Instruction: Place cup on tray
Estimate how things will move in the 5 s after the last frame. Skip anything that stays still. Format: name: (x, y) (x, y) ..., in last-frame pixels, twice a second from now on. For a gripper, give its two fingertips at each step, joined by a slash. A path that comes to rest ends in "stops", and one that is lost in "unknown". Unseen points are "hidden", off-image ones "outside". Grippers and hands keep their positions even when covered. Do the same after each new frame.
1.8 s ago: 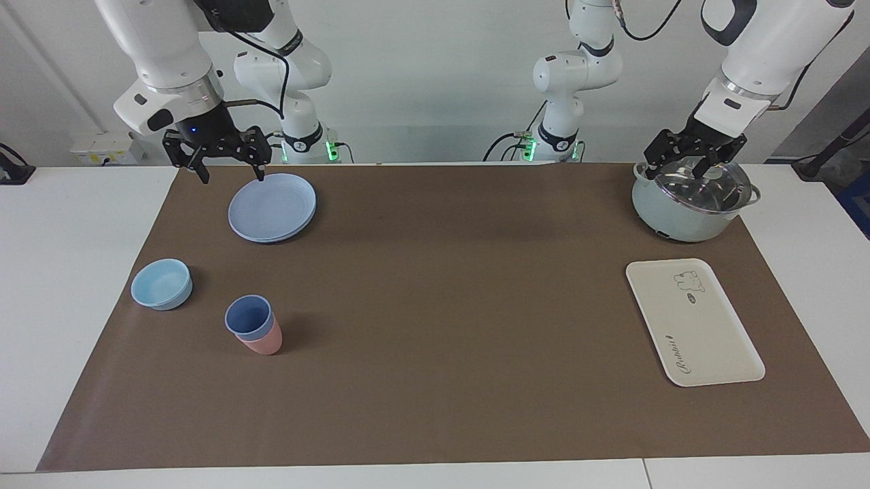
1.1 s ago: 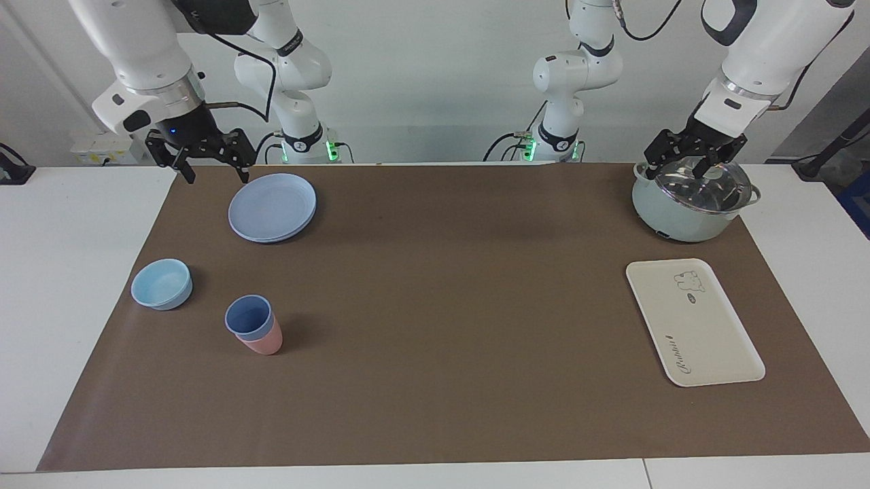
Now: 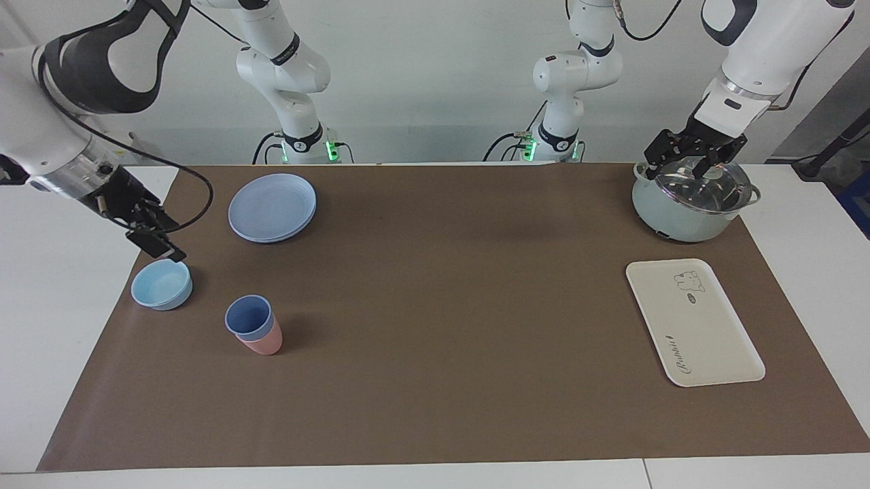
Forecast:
blue cup: (253, 322) (253, 322) (253, 322) (253, 322) (253, 322) (253, 322) (253, 322) (256, 323) (260, 323) (300, 311) (391, 289)
pink cup: (258, 331) (258, 331) (258, 331) (258, 331) (258, 331) (259, 331) (260, 331) (262, 333) (265, 333) (301, 323) (385, 301)
robot's right gripper: (174, 228)/(181, 256) (172, 282)/(168, 316) (196, 312)/(187, 349) (219, 310)/(212, 347) (235, 309)/(228, 346) (253, 310)/(246, 347) (267, 319)/(258, 356) (272, 322)/(262, 358) (280, 324)/(273, 355) (304, 315)/(296, 348) (394, 295)/(387, 328)

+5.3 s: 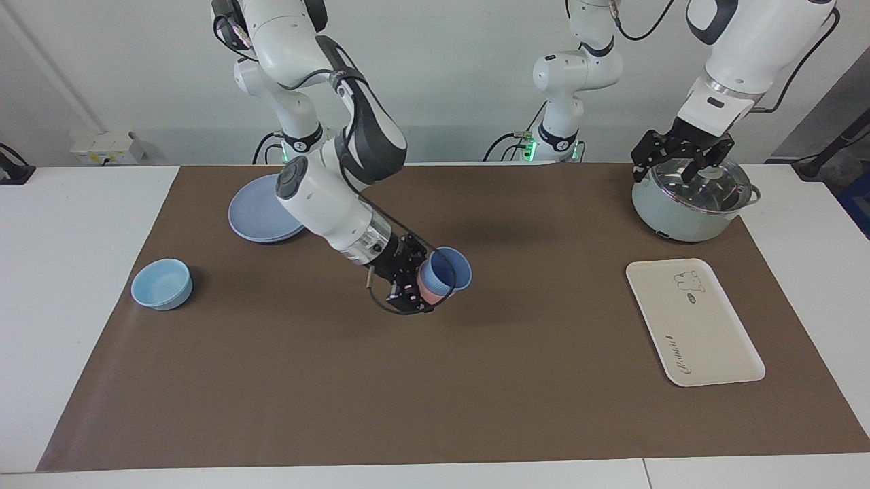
blue cup: (444, 273) (487, 243) (481, 221) (481, 221) (481, 222) (478, 223) (478, 224) (496, 216) (536, 196) (600, 212) (721, 277)
pink cup: (434, 284) (466, 258) (459, 239) (459, 238) (459, 238) (456, 240) (455, 242) (455, 241) (453, 241) (411, 263) (303, 301)
robot's left gripper: (639, 179)/(684, 179) (579, 213)/(608, 213) (523, 225)/(544, 224) (518, 221)/(537, 221) (500, 218)/(515, 221) (496, 224)/(503, 225) (498, 224)/(500, 224) (520, 205)/(521, 206) (584, 192)/(586, 193) (671, 213)/(673, 213) (748, 270)/(750, 270)
robot's right gripper: (433, 279)/(429, 310) (469, 248)/(471, 277) (464, 230)/(466, 258) (464, 229)/(466, 257) (463, 230)/(465, 258) (462, 230)/(463, 259) (460, 232)/(462, 261) (461, 230)/(463, 259) (449, 238)/(447, 268) (379, 272)/(369, 305) (316, 293)/(306, 326)

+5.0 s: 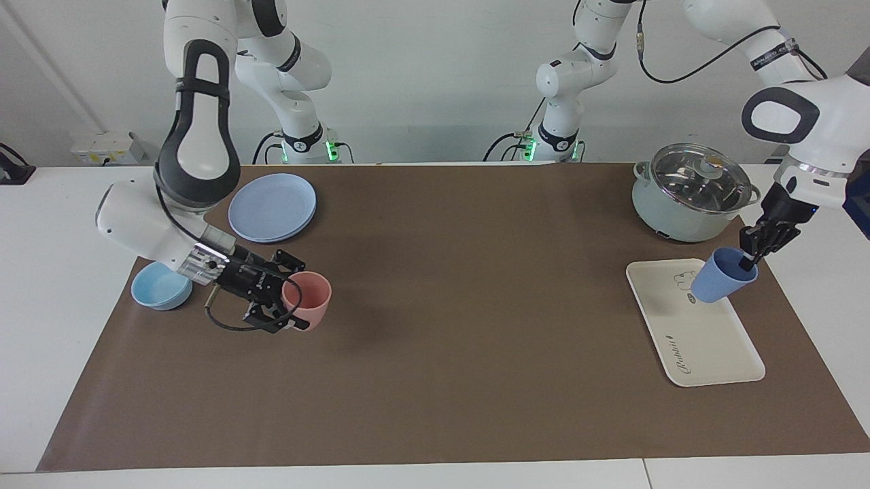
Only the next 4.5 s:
blue cup: (722, 276) (709, 289) (695, 292) stops
pink cup: (306, 300) (270, 309) (246, 321) (248, 327) stops
robot's left gripper: (748, 267)/(750, 267) (723, 284)/(725, 284) (711, 287)/(723, 285) (711, 261)/(747, 260) (690, 203)/(735, 206) (641, 176)/(686, 178) (657, 166)/(703, 168) (666, 161)/(713, 161) (651, 161)/(698, 163) (659, 162)/(706, 163)
robot's right gripper: (320, 292)/(309, 325) (279, 302)/(268, 333) (265, 311)/(252, 342) (267, 321)/(253, 352) (270, 322)/(256, 353) (259, 312)/(240, 349) (242, 293)/(225, 327) (240, 263)/(259, 282) (231, 251)/(271, 258) (213, 192)/(260, 196)

